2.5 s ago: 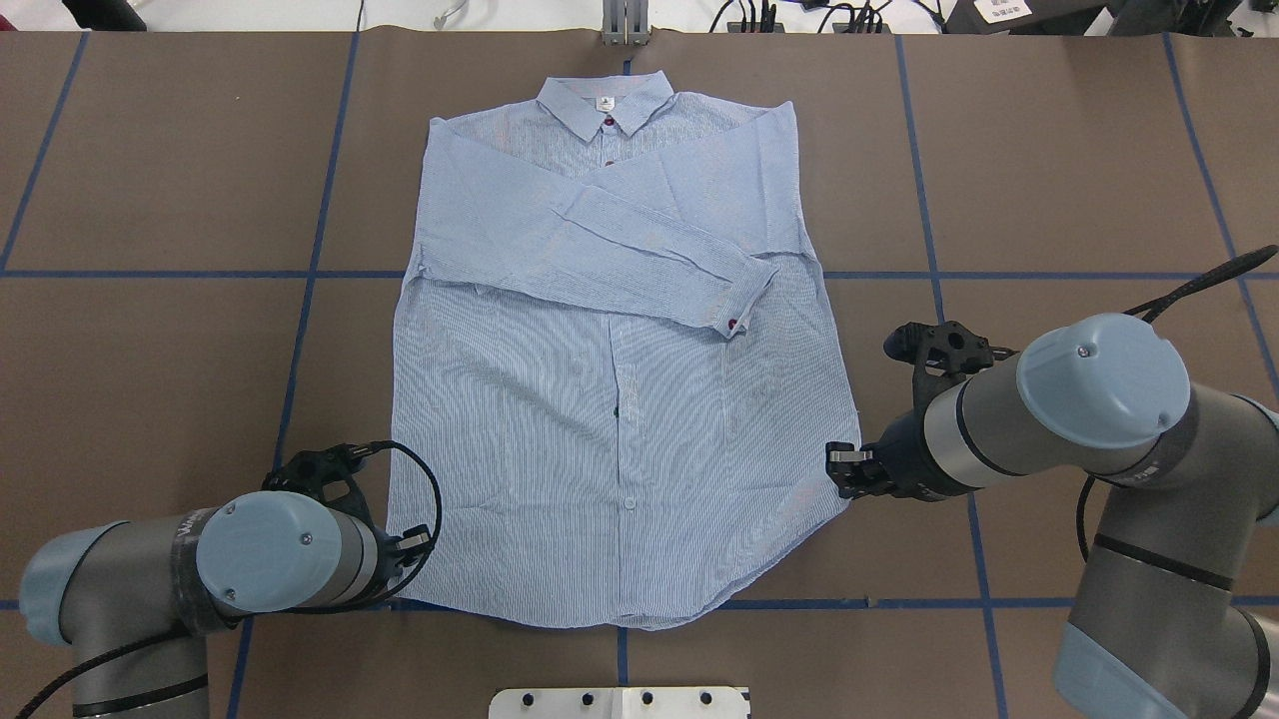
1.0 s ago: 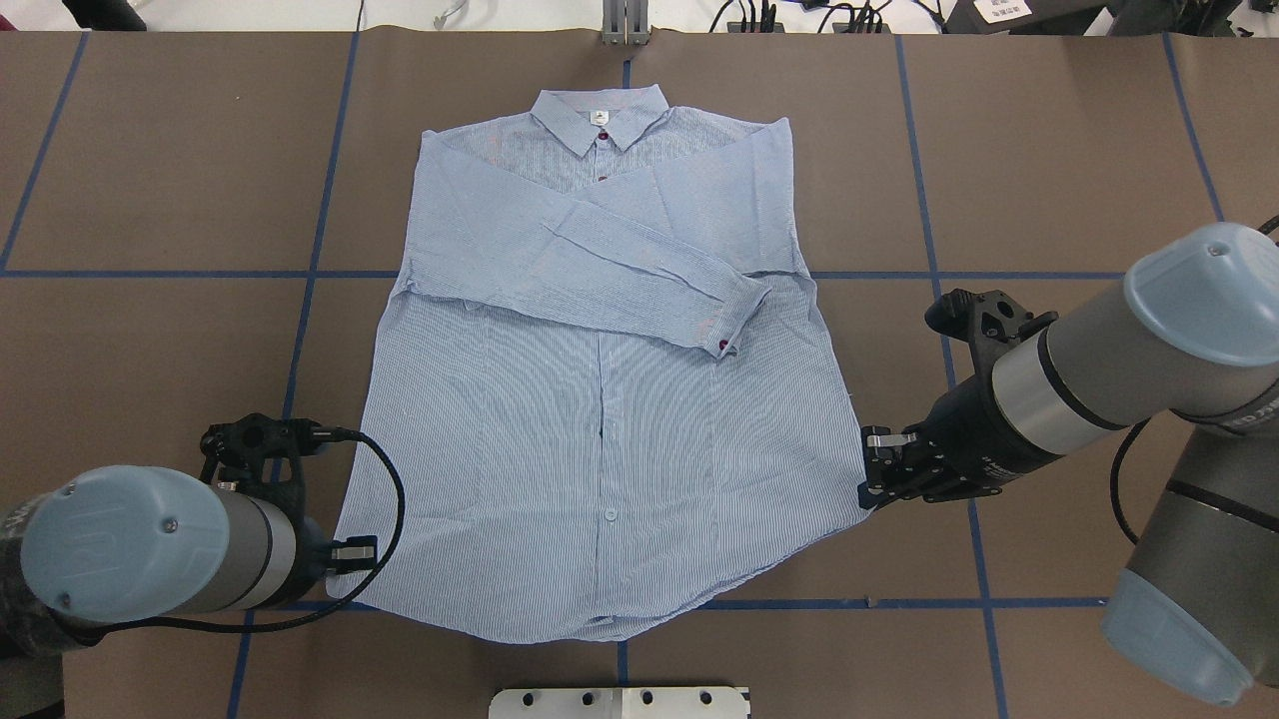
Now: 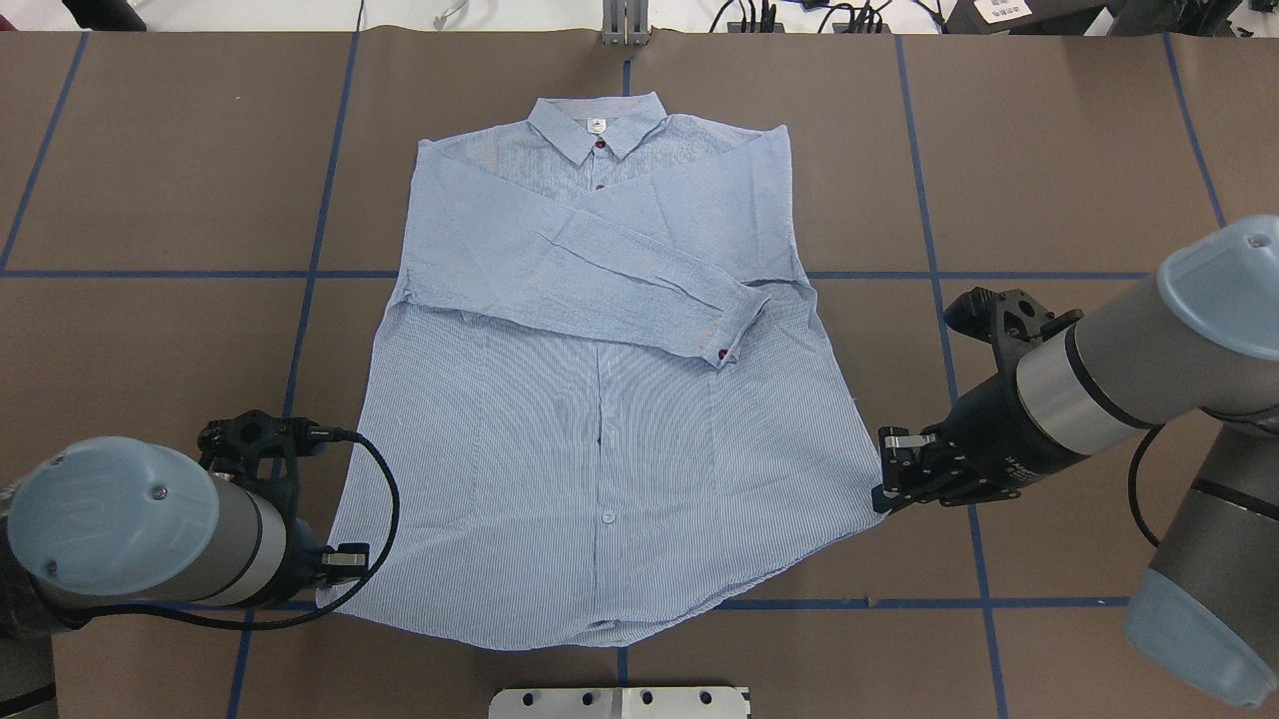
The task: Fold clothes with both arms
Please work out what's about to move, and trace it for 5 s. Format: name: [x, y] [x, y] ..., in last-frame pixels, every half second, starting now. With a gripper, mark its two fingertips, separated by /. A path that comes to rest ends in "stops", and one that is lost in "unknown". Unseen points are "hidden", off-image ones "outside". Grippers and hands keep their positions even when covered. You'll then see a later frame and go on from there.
light blue striped shirt: [605, 383] [604, 376] [603, 369] [602, 366] [602, 369] [604, 373] [604, 370] [604, 361] [604, 354] [606, 362] [609, 372]
robot's left gripper: [325, 574]/[326, 574] [321, 560]/[321, 560] [318, 558]/[319, 558] [320, 562]/[321, 562] [326, 566]/[327, 566] [337, 564]/[338, 564] [335, 561]/[336, 561] [330, 552]/[331, 552] [326, 547]/[327, 547] [331, 546]/[332, 546] [339, 557]/[339, 557]
robot's right gripper: [876, 503]/[878, 503] [876, 499]/[878, 499] [879, 491]/[881, 491] [881, 486]/[883, 487] [881, 481]/[883, 482] [881, 471]/[883, 471] [888, 464]/[889, 465] [894, 450]/[896, 451] [897, 444]/[898, 444] [896, 439]/[898, 440] [903, 455]/[905, 456]

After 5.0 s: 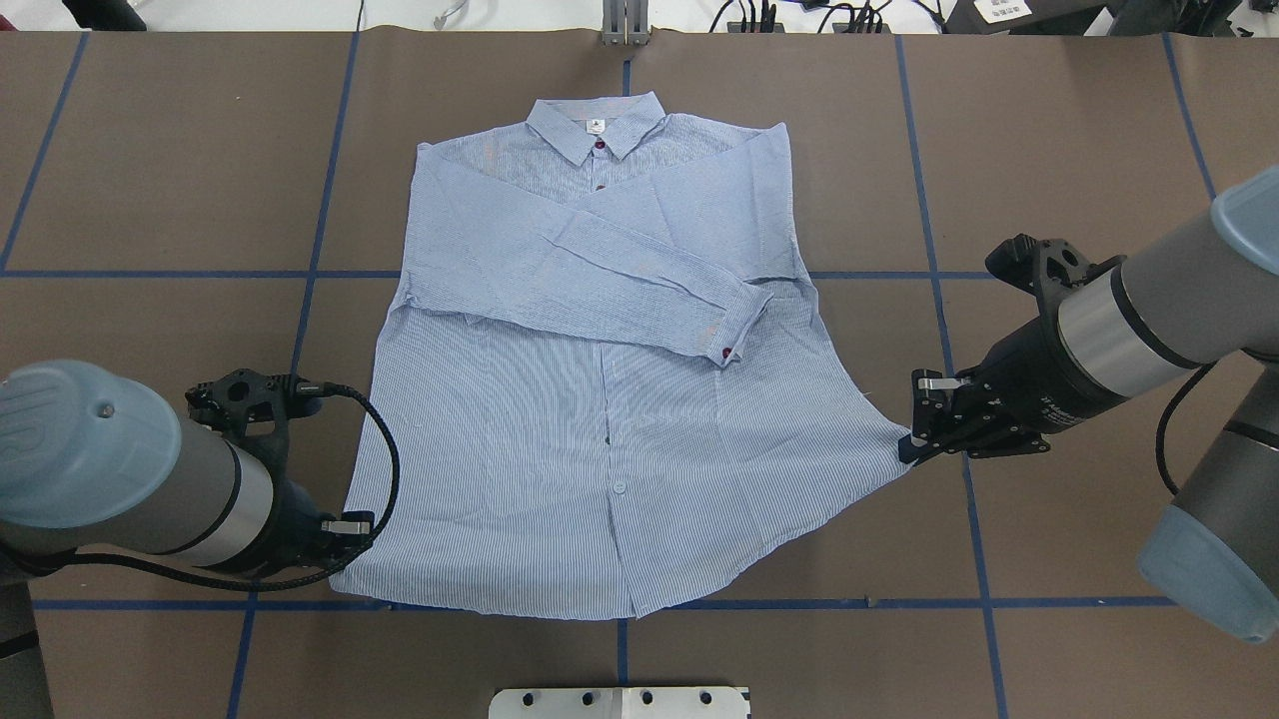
light blue striped shirt: [608, 369] [622, 394] [637, 420] [642, 430] [639, 424] [636, 403] [632, 360] [630, 328] [635, 313] [631, 298] [629, 289]
robot's left gripper: [338, 555]/[339, 555] [335, 570]/[336, 570] [321, 601]/[322, 601] [327, 625]/[328, 625] [366, 613]/[367, 613] [361, 542]/[362, 542] [368, 398]/[369, 398] [367, 309]/[368, 309] [388, 245]/[388, 245] [383, 193]/[384, 193] [394, 179]/[395, 179]
robot's right gripper: [902, 453]/[903, 454] [937, 493]/[939, 494] [992, 554]/[993, 554] [1003, 574]/[1004, 575] [963, 538]/[964, 538] [929, 438]/[930, 439] [888, 348]/[890, 349] [876, 256]/[877, 256] [874, 204]/[875, 204] [871, 183]/[873, 184] [850, 153]/[851, 154]

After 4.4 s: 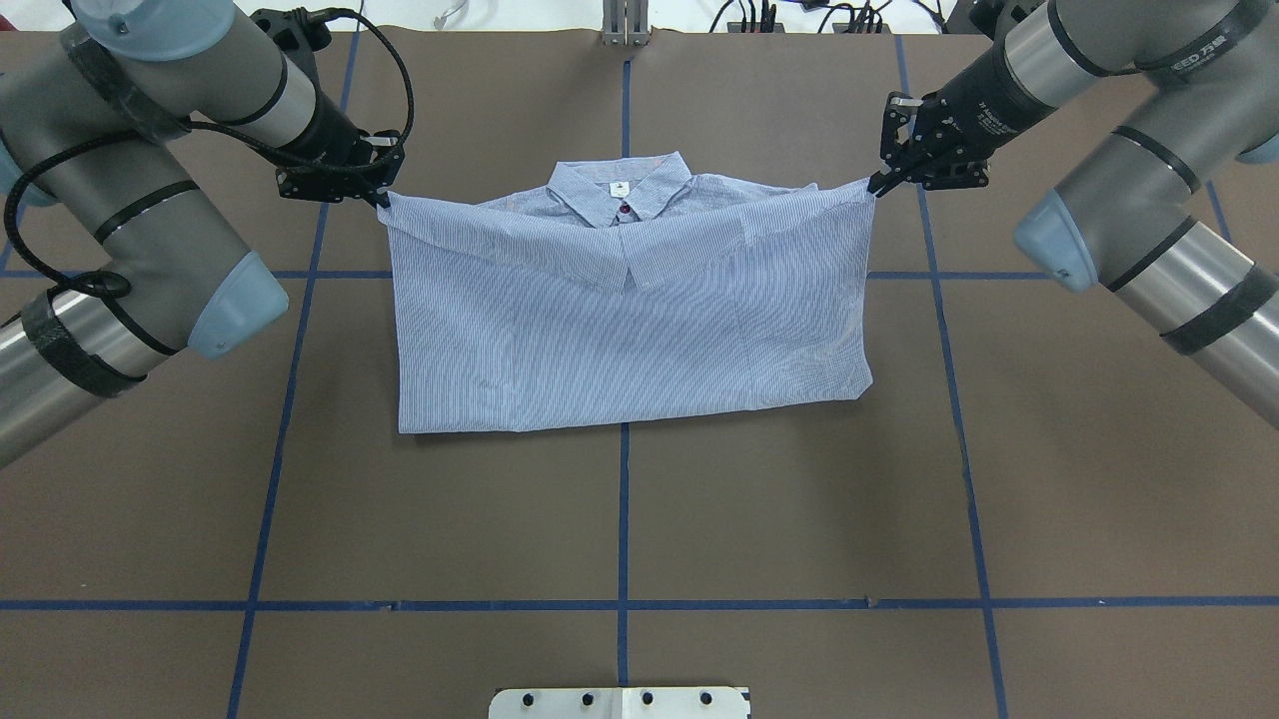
robot's left gripper: [383, 201]/[384, 200] [394, 179]/[395, 179] [390, 183]/[391, 182] [386, 188]/[386, 187] [389, 186]/[390, 186] [383, 186]/[401, 181] [353, 182]/[419, 160] [353, 174]/[423, 150] stops
robot's right gripper: [871, 187]/[872, 188] [855, 159]/[856, 160] [840, 143]/[841, 144] [843, 148]/[844, 149] [836, 146]/[837, 146] [830, 142]/[845, 152] [833, 155]/[891, 191] [824, 264]/[888, 296] [807, 325]/[870, 350] [809, 335]/[861, 355] [829, 346]/[835, 348]

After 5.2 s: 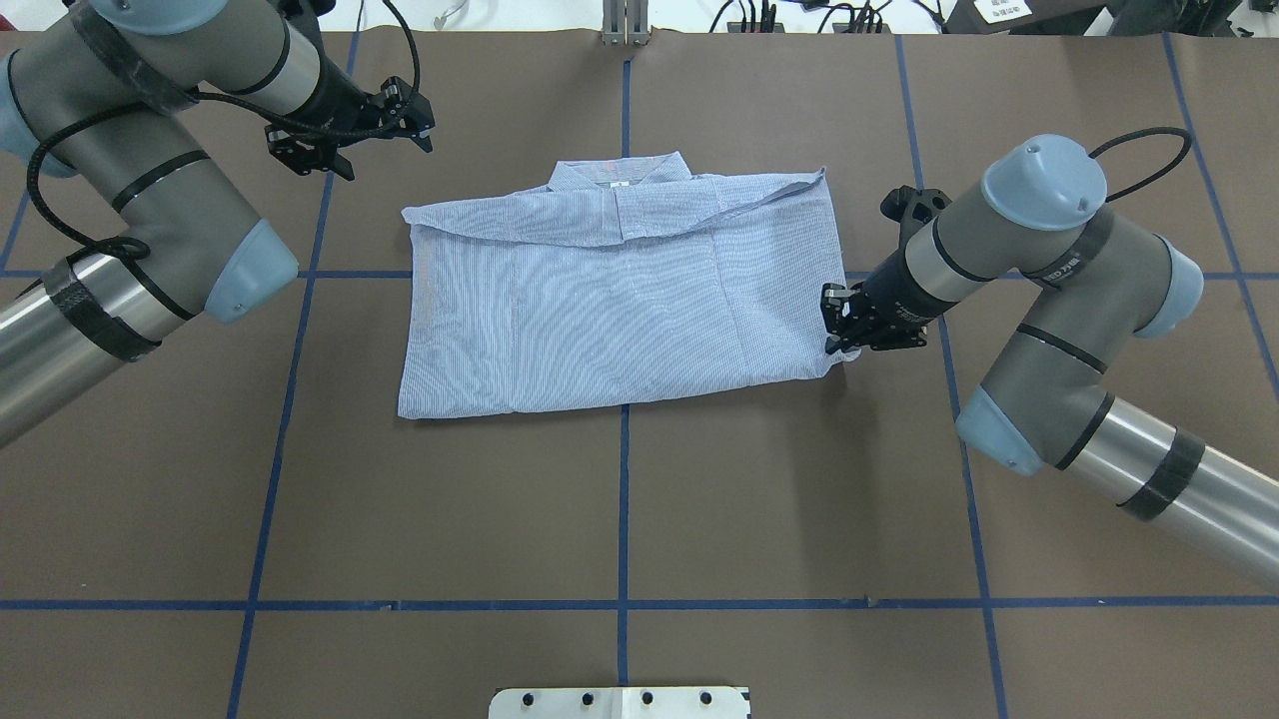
light blue striped shirt: [630, 292] [654, 320] [725, 401] [774, 479] [781, 488] [781, 489] [781, 489] [782, 489] [783, 489] [778, 489] [739, 475]
robot's left gripper: [354, 172]/[426, 147] [349, 175]/[420, 150] [349, 175]/[420, 149] [343, 180]/[415, 152] [372, 256]/[444, 232] [476, 438]/[548, 409] [498, 497]/[568, 468] [493, 492]/[554, 465] [501, 476]/[537, 460] [516, 467]/[517, 466] [479, 400]/[479, 400]
robot's right gripper: [831, 348]/[832, 349] [855, 392]/[856, 392] [916, 530]/[917, 531] [955, 660]/[958, 660] [904, 590]/[961, 597] [892, 422]/[959, 442] [892, 372]/[958, 395] [890, 367]/[955, 390] stops

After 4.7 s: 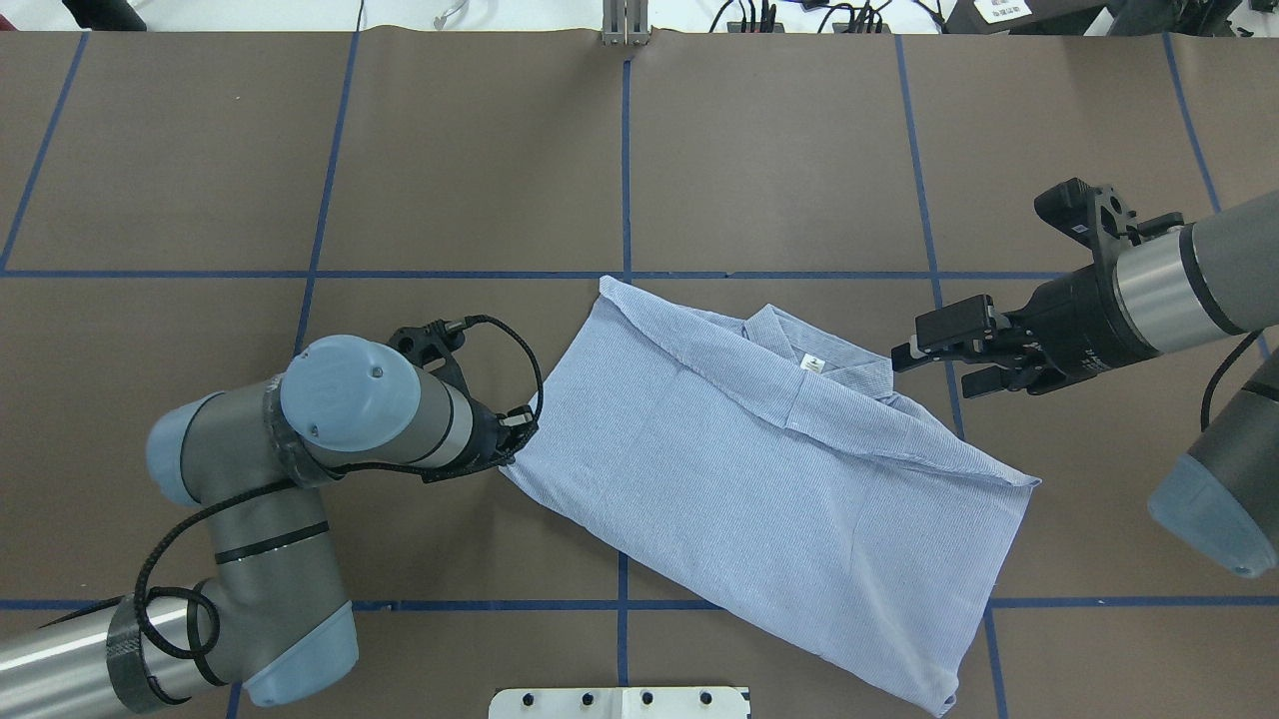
light blue striped shirt: [773, 489] [721, 468] [688, 412] [664, 353] [657, 335] stops
robot's left gripper: [508, 456]/[508, 456] [473, 360]/[474, 359] [514, 227]/[515, 227] [541, 141]/[542, 141] [542, 121]/[544, 120] [475, 123]/[527, 91] [374, 169]/[437, 142] [353, 189]/[415, 162] stops
robot's right gripper: [894, 363]/[959, 387] [898, 357]/[963, 382] [908, 341]/[973, 368] [910, 331]/[974, 357] [890, 313]/[955, 340] [789, 285]/[864, 297] [700, 297]/[777, 290] [676, 317]/[746, 299] [687, 334]/[754, 312] [702, 341]/[768, 317] [726, 327]/[791, 299]

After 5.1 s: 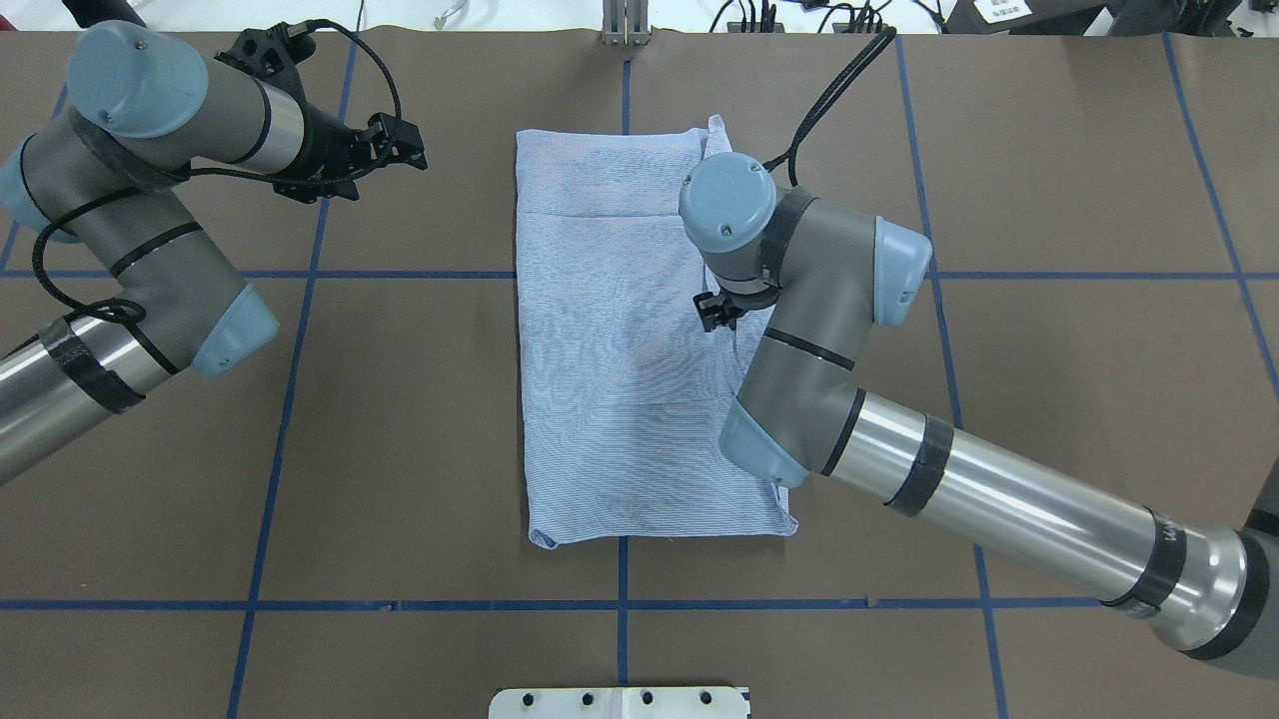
robot's left gripper: [359, 190]/[422, 163] [363, 188]/[426, 161] [368, 185]/[430, 157] [367, 186]/[430, 159] [370, 189]/[433, 162] [372, 191]/[434, 164] [372, 191]/[435, 164] [376, 193]/[439, 166] [382, 190]/[445, 163] [413, 218]/[477, 192] [453, 365]/[517, 336]
robot's right gripper: [734, 323]/[799, 294] [790, 313]/[854, 280] [794, 295]/[859, 259] [725, 338]/[788, 301] [729, 367]/[790, 329] [733, 381]/[793, 343] [748, 379]/[809, 340] [808, 343]/[869, 303] [843, 313]/[906, 276] [827, 293]/[896, 263] [810, 307]/[888, 291]

